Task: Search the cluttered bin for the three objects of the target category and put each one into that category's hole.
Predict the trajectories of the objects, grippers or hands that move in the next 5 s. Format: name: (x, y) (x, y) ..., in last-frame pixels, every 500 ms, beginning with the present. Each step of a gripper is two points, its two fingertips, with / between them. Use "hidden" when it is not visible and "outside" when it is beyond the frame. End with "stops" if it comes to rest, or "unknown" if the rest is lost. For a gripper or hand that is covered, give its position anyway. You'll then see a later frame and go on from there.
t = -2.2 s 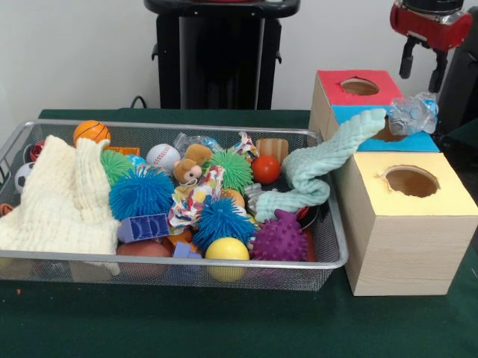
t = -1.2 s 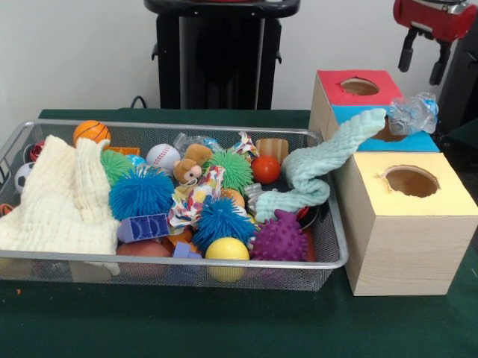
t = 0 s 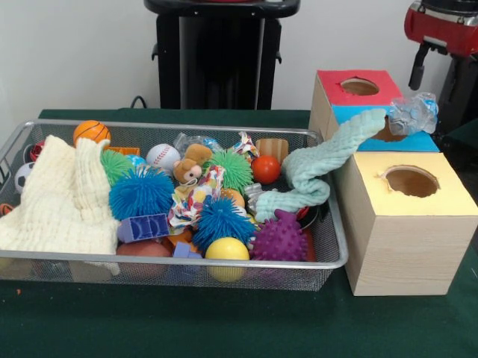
crushed clear plastic bottle: (413, 114) (409, 116) (395, 115) (390, 115) stops
gripper: (442, 91)/(417, 81) (429, 114)/(405, 104) (411, 120)/(388, 109) (372, 118)/(349, 105) (346, 121)/(323, 107) (340, 110)/(316, 97) (325, 117)/(299, 105) (321, 120)/(297, 108) (350, 98)/(325, 86) (373, 74)/(363, 71) (394, 74)/(394, 74)

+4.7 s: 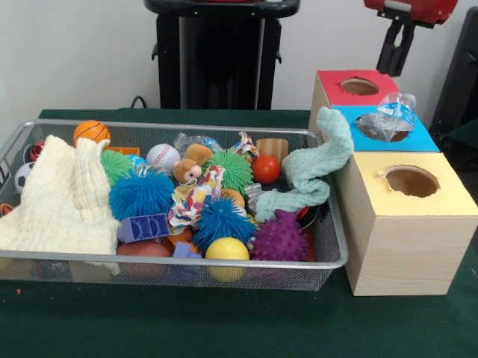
gripper: (385, 71)/(385, 71) (398, 80)/(398, 80) (395, 92)/(395, 92) (387, 104)/(387, 104) (377, 115)/(377, 115) (361, 123)/(361, 123) (358, 132)/(358, 132) (363, 130)/(363, 130) (353, 112)/(353, 112) (313, 107)/(313, 107) (266, 100)/(266, 100)

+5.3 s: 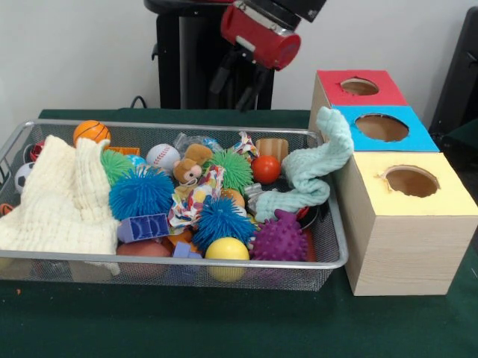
gripper: (229, 101)/(218, 92) (189, 102)/(173, 86) (205, 119)/(189, 105) (236, 127)/(219, 113) (229, 140)/(212, 127) (215, 155)/(198, 142) (207, 156)/(191, 143) (205, 146)/(189, 133) (213, 152)/(197, 140) (218, 159)/(202, 148) (223, 158)/(206, 147)

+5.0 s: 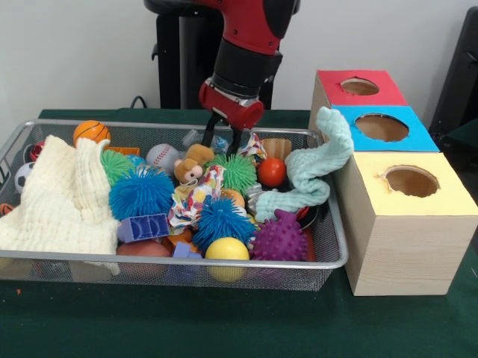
crushed clear plastic bottle: (207, 144) (215, 145) (210, 148) (208, 150) (199, 158) (195, 162) (194, 164) (197, 161) (204, 156) (205, 155) (207, 151)
small brown plush animal: (193, 169) (194, 169) (194, 169) (194, 169) (196, 170) (198, 171) (200, 172) (204, 172) stops
gripper: (222, 159)/(206, 147) (240, 153)/(222, 142) (244, 143)/(226, 131) (237, 143)/(219, 131) (222, 155)/(205, 143) (218, 165)/(202, 153) (205, 164)/(199, 159) (210, 159)/(203, 154) (230, 136)/(227, 135) (231, 126)/(231, 126) (222, 103)/(222, 103)

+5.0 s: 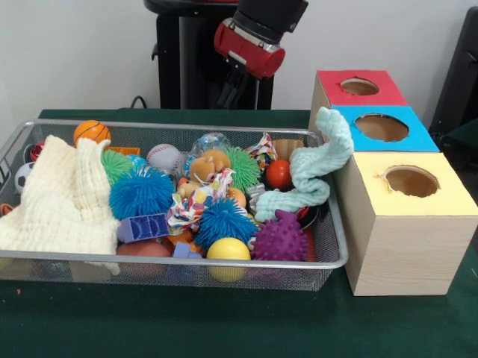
gripper: (222, 101)/(222, 101) (222, 104)/(203, 91) (215, 112)/(196, 99) (224, 127)/(205, 115) (222, 136)/(204, 124) (220, 142)/(202, 130) (215, 149)/(198, 136) (206, 148)/(195, 140) (200, 146)/(195, 142) (208, 136)/(207, 136) (231, 118)/(231, 118)

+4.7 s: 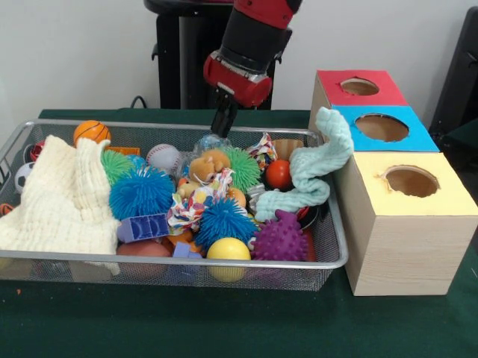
crushed clear plastic bottle: (206, 153) (207, 153) (207, 153) (207, 153) (206, 153) (205, 153) (205, 153) (202, 155) (199, 156) (201, 156) (216, 146)
gripper: (218, 129)/(218, 129) (235, 117)/(234, 116) (240, 124)/(220, 112) (230, 130)/(211, 117) (222, 139)/(205, 127) (220, 141)/(202, 128) (219, 143)/(201, 131) (213, 154)/(195, 142) (204, 156)/(187, 144) (203, 151)/(195, 146) (214, 140)/(207, 135)

